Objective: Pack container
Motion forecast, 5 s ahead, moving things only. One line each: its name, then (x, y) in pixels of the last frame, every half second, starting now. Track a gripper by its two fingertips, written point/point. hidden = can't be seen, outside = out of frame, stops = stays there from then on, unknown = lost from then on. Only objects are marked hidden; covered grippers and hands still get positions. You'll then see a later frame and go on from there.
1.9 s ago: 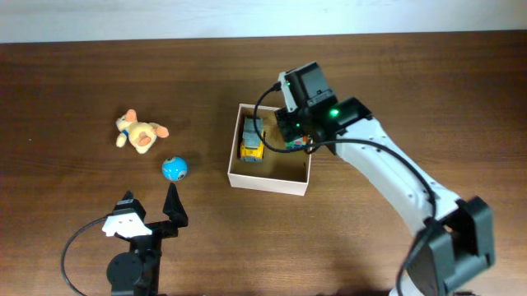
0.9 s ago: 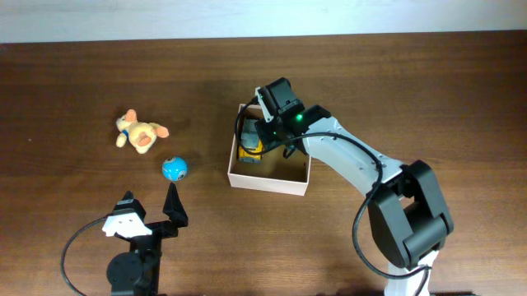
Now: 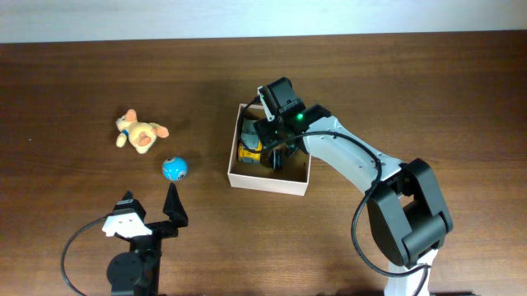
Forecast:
small black toy: (277, 160) (278, 167) (278, 173) stops
robot's left gripper: (132, 191)/(172, 184) (132, 191)/(172, 184) (132, 191)/(172, 184) (132, 191)/(172, 184) (133, 191)/(172, 184) (147, 188)/(186, 187) (141, 180)/(184, 181) (140, 169)/(184, 168) (148, 167)/(190, 167) (138, 147)/(181, 142) (133, 134)/(173, 125)
robot's right gripper: (262, 132)/(284, 122) (261, 122)/(285, 111) (309, 101)/(346, 97) (349, 102)/(389, 106) (350, 102)/(390, 106) (350, 102)/(390, 106) (350, 102)/(390, 106) (350, 102)/(390, 106) (379, 98)/(416, 111) (415, 100)/(447, 122) (414, 100)/(447, 121)

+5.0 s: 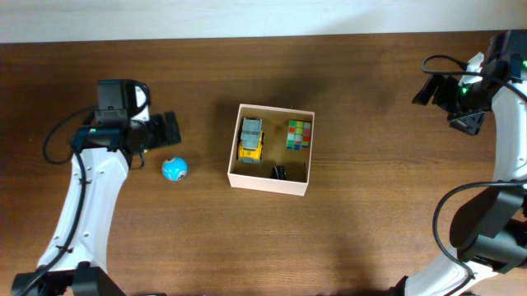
yellow plush duck: (141, 132) (141, 132) (139, 134) (138, 136) (138, 139) (136, 143) (133, 129) (160, 110) (225, 123) (274, 137) (282, 138)
robot's left gripper: (133, 134)/(173, 125) (115, 131)/(150, 111) (121, 144)/(149, 126) (126, 142)/(146, 129) (133, 141)/(143, 134) (137, 148)/(141, 146) (127, 133)/(131, 130) (152, 116)/(156, 115) (227, 136)/(231, 138) (256, 140)/(259, 144) (264, 139)/(266, 143)

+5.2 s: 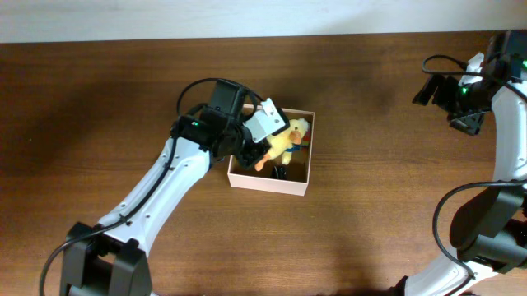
yellow plush duck: (284, 141) (291, 150) (288, 160) (288, 165) (287, 166) stops
white cardboard box: (271, 149) (271, 149) (271, 149) (272, 156) stops
robot's left gripper: (268, 142)/(270, 146) (279, 150)/(280, 152) (275, 162)/(276, 164) (272, 156)/(281, 177) (274, 148)/(286, 178) (273, 142)/(286, 176) (274, 109)/(294, 142) (174, 112)/(214, 123) (159, 148)/(198, 146) (160, 161)/(197, 159) (165, 171)/(189, 170)

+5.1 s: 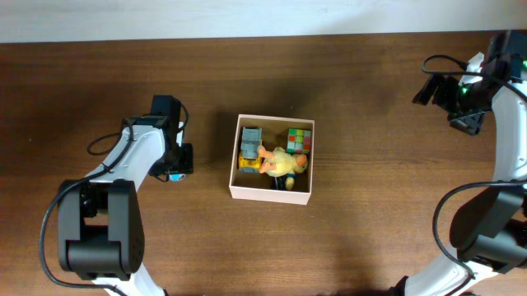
blue ball: (175, 169) (178, 160) (196, 144) (235, 156) (244, 166) (253, 175) (252, 178) stops
robot's left gripper: (168, 171)/(187, 170) (172, 162)/(187, 161) (190, 143)/(206, 143) (231, 153)/(245, 159) (240, 156)/(257, 166) (238, 153)/(260, 167) (194, 122)/(227, 130) (113, 130)/(152, 117) (111, 131)/(149, 117) (99, 118)/(140, 104) (58, 53)/(122, 49)

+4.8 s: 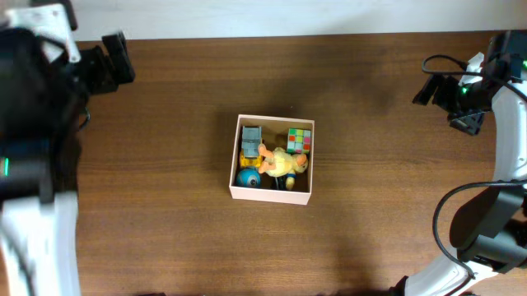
robot's left gripper: (64, 45)/(121, 36) (96, 118)/(150, 116) (134, 172)/(179, 174) (150, 186)/(191, 190) stops
robot's right gripper: (414, 100)/(447, 121) (414, 100)/(447, 121) (414, 100)/(446, 121) (414, 100)/(447, 121) (414, 100)/(447, 121) (414, 100)/(446, 121) (404, 79)/(447, 93) (418, 158)/(474, 151) (384, 189)/(436, 170) (356, 191)/(402, 170) (347, 193)/(388, 173)

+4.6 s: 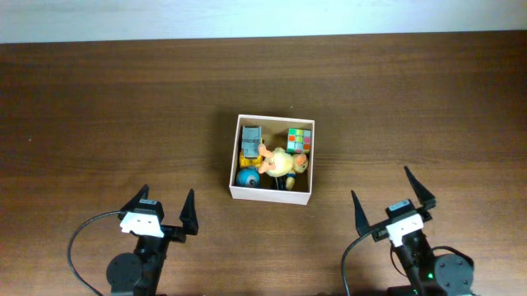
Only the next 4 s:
robot's right gripper: (354, 190)/(399, 169) (347, 194)/(387, 174) (356, 188)/(399, 174) (360, 186)/(404, 175) (372, 180)/(416, 179) (379, 178)/(422, 181) stops

